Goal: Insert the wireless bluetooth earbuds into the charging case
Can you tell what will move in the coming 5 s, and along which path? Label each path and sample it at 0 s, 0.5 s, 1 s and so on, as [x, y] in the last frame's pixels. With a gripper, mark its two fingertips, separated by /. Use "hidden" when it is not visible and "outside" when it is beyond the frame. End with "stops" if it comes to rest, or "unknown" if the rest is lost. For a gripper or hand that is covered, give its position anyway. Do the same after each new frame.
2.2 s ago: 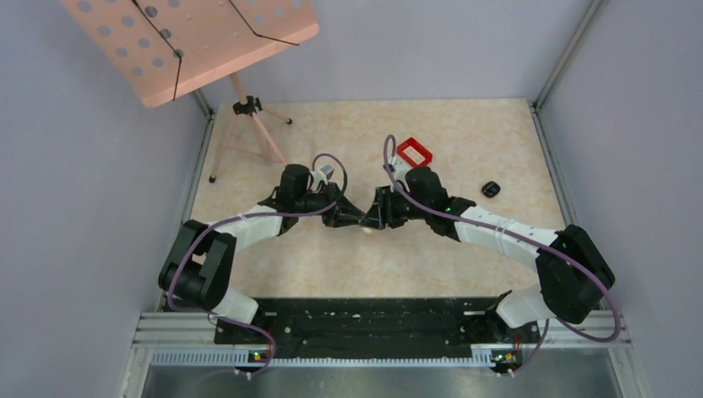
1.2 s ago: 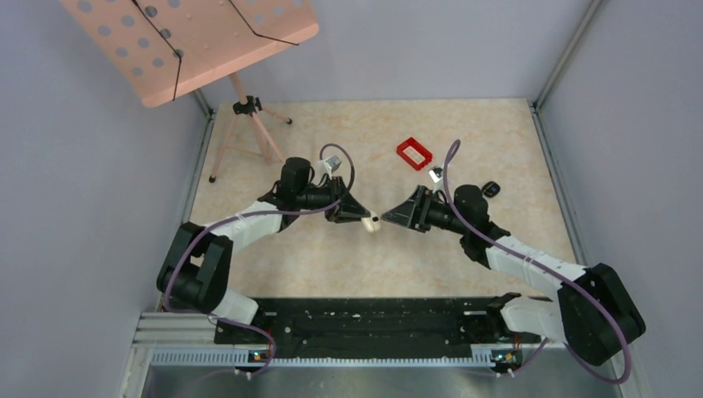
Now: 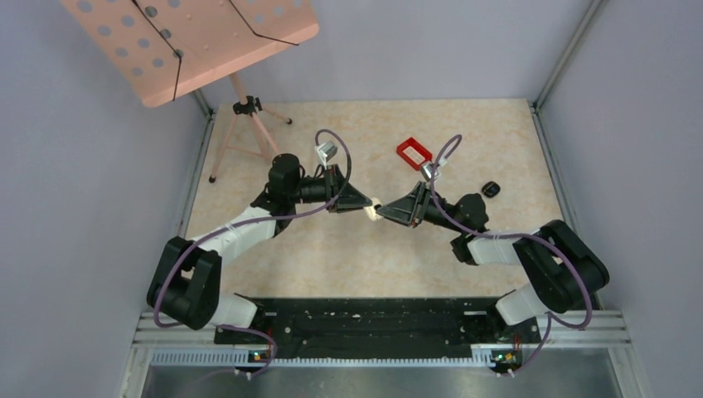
white charging case: [373, 209] [376, 204] [379, 200] [379, 200] [380, 200] [380, 201] [380, 202] [379, 205] [376, 214] [373, 230] [371, 236]
robot's left gripper: [371, 204]/[372, 202] [360, 206]/[368, 198] [361, 209]/[368, 203] [374, 206]/[378, 201] [376, 205]/[378, 201] [379, 203]/[379, 203] [378, 206]/[379, 204] [377, 207]/[377, 205] [373, 212]/[374, 211] [369, 236]/[371, 235] [369, 238]/[371, 237]
robot's right gripper: [377, 209]/[376, 210] [380, 206]/[380, 206] [383, 202]/[384, 202] [383, 202]/[383, 203] [384, 202]/[384, 202] [384, 202]/[384, 203] [384, 203]/[386, 206] [385, 200]/[388, 203] [388, 202]/[393, 206] [433, 209]/[442, 213] [441, 227]/[451, 230]

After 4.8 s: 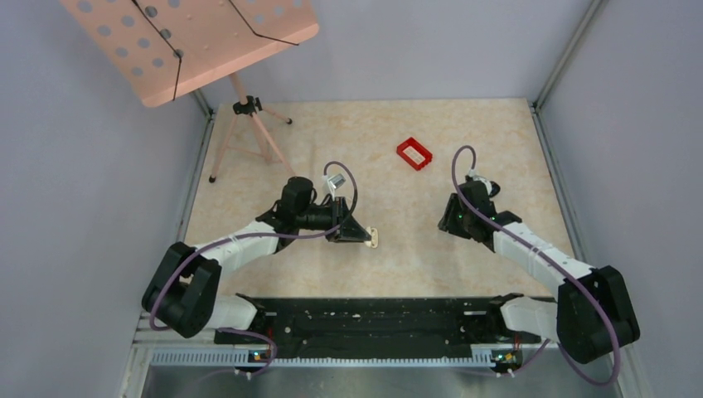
white charging case: [371, 236] [372, 235] [373, 234] [376, 230] [373, 229] [369, 229] [363, 225] [359, 225] [358, 225] [358, 226] [370, 235]
robot's left gripper: [369, 239]/[370, 238] [370, 237]/[372, 236] [371, 236]/[373, 235] [373, 232]/[374, 231] [368, 233]/[369, 231] [366, 230]/[367, 228] [360, 225]/[361, 223] [355, 227]/[357, 226] [355, 227]/[357, 225] [355, 227]/[357, 226] [368, 237]/[369, 236]
robot's right gripper: [441, 224]/[451, 227] [439, 229]/[447, 231] [441, 227]/[444, 227] [416, 225]/[418, 225] [408, 239]/[410, 238] [414, 228]/[424, 229] [413, 233]/[419, 236] [410, 233]/[416, 236] [405, 233]/[410, 235] [410, 234]/[413, 235] [414, 217]/[417, 216]

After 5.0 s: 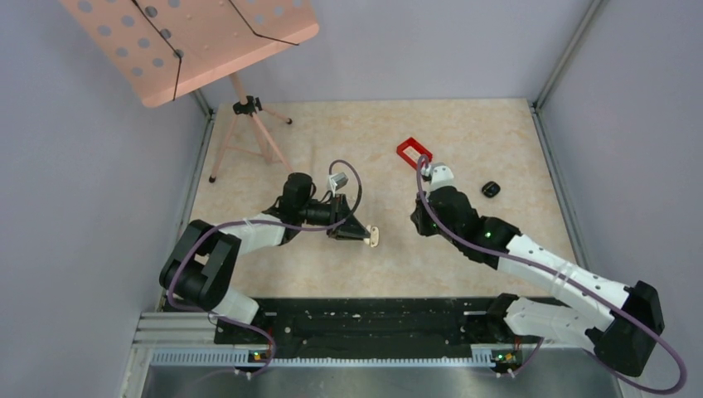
white earbud: hidden hidden hidden hidden [384, 227] [381, 232] [378, 237] [373, 243] stops
robot's right gripper: [413, 215]/[417, 215] [407, 212]/[410, 210] [406, 218]/[409, 216] [400, 220]/[402, 218] [387, 224]/[390, 221] [383, 226]/[385, 223] [385, 233]/[387, 229] [376, 246]/[377, 242] stops

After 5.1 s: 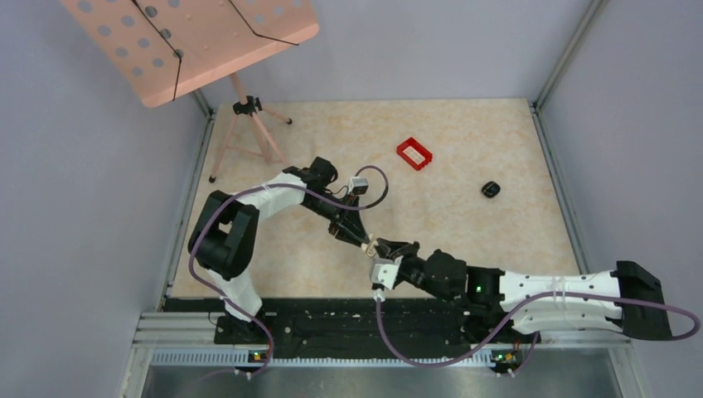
white charging case: [369, 245] [369, 246] [369, 246] [370, 245] [367, 247] [366, 248] [367, 248] [368, 247] [363, 240] [356, 227] [352, 217]
white earbud: [371, 244] [371, 245] [372, 245] [372, 245] [370, 247] [368, 248] [369, 247] [370, 247] [366, 238] [359, 225] [356, 214]
robot's left gripper: [368, 245]/[369, 243] [368, 245]/[369, 242] [368, 245]/[369, 242] [368, 245]/[368, 243] [366, 247]/[367, 244] [365, 248]/[365, 246] [364, 249]/[365, 246] [364, 249]/[365, 246] [366, 246]/[366, 243] [354, 229]/[355, 226] [348, 217]/[348, 215]
robot's right gripper: [376, 243]/[376, 240] [375, 246]/[375, 243] [376, 247]/[377, 244] [376, 250]/[376, 246] [373, 250]/[374, 247] [371, 252]/[372, 249] [370, 255]/[371, 250] [367, 260]/[369, 250] [368, 264]/[372, 251] [406, 206]/[421, 199] [388, 214]/[402, 215]

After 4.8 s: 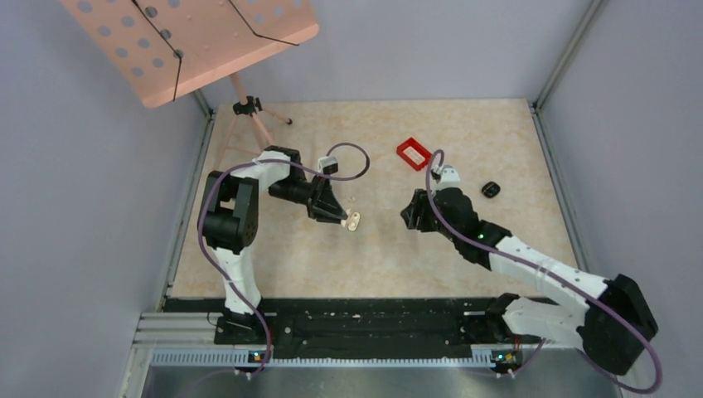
white charging case: [351, 220] [353, 213] [355, 207] [357, 200] [359, 194] [362, 170] [368, 172] [366, 165] [341, 187] [317, 188] [311, 187]
white earbud: [355, 217] [357, 209] [359, 202] [361, 195] [364, 188] [367, 165] [373, 167] [369, 159] [344, 181] [319, 183] [313, 183]
robot's left gripper: [347, 220]/[347, 218] [349, 214]/[349, 212] [349, 213]/[349, 211] [351, 206]/[350, 205] [354, 195]/[353, 193] [356, 171]/[356, 170] [362, 173]/[362, 171] [360, 162]/[361, 161] [337, 191]/[338, 189] [309, 187]/[310, 184] [308, 188]/[309, 185]
robot's right gripper: [402, 212]/[416, 211] [369, 209]/[381, 212] [355, 201]/[363, 205] [357, 201]/[363, 207] [369, 202]/[376, 206] [379, 198]/[388, 199] [388, 201]/[398, 200] [388, 208]/[399, 205] [365, 207]/[374, 200] [351, 201]/[360, 196] [351, 199]/[358, 196]

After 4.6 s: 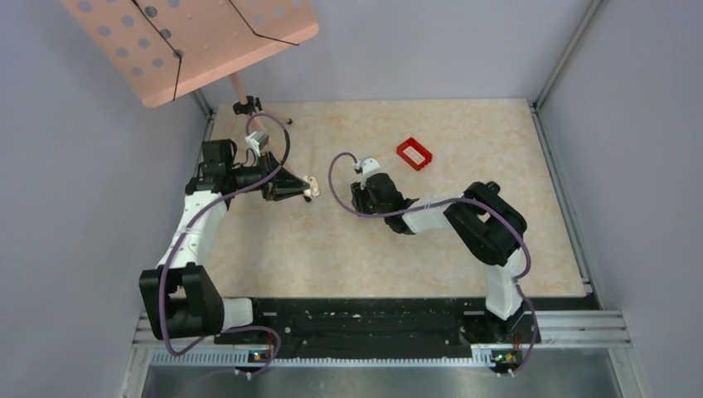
white charging case: [311, 187] [311, 187] [315, 191] [339, 211] [358, 220] stops
white earbud: [313, 183] [313, 183] [318, 187] [342, 206] [362, 215] stops
white earbud: [351, 198] hidden hidden [370, 208] [388, 227] [380, 231] [376, 228] [371, 224] [368, 223] stops
robot's left gripper: [308, 188]/[309, 185] [308, 188]/[308, 185] [308, 189]/[309, 187] [339, 216]/[341, 215] [358, 221]/[359, 222] [362, 223]/[363, 224] [361, 223]/[363, 225] [360, 217]/[362, 219] [360, 219]/[361, 221] stops
robot's right gripper: [352, 202]/[360, 198] [349, 198]/[356, 195] [356, 201]/[358, 200] [376, 207]/[379, 206] [394, 230]/[397, 229] [385, 231]/[388, 232] [381, 224]/[383, 226] [375, 223]/[377, 225] [372, 222]/[374, 224] [371, 215]/[373, 217] [372, 213]/[374, 215]

